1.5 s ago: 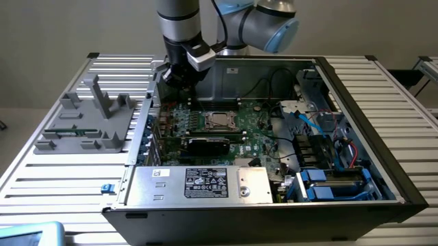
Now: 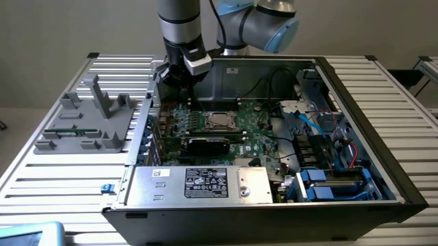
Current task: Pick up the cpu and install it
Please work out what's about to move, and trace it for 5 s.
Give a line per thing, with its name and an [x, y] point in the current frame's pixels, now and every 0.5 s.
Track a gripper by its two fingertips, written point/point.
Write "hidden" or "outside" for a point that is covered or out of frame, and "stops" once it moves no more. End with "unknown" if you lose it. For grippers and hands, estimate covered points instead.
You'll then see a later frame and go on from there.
thin metal CPU socket lever: [201, 105] [201, 105] [201, 105] [201, 104] [202, 104] [202, 104] [203, 103] [204, 103] [205, 103] [206, 103] [211, 103]
gripper: [190, 95]/[191, 94] [190, 94]/[191, 93] [190, 94]/[191, 93] [190, 94]/[190, 94] [190, 95]/[191, 95] [191, 95]/[192, 95] [195, 95]/[196, 95] [198, 94]/[198, 94] [200, 93]/[201, 93] stops

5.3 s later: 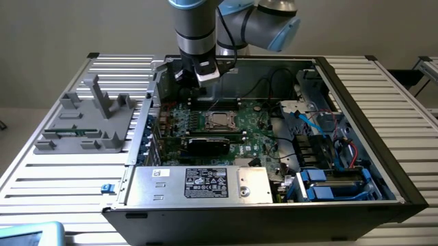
gripper: [202, 92]/[203, 92] [203, 93]/[203, 92] [205, 93]/[205, 93] [206, 95]/[207, 95] [207, 96]/[208, 96] [207, 97]/[208, 97] [207, 97]/[208, 97] [206, 97]/[207, 97] [206, 98]/[207, 98] [207, 99]/[208, 99] [207, 101]/[208, 101]

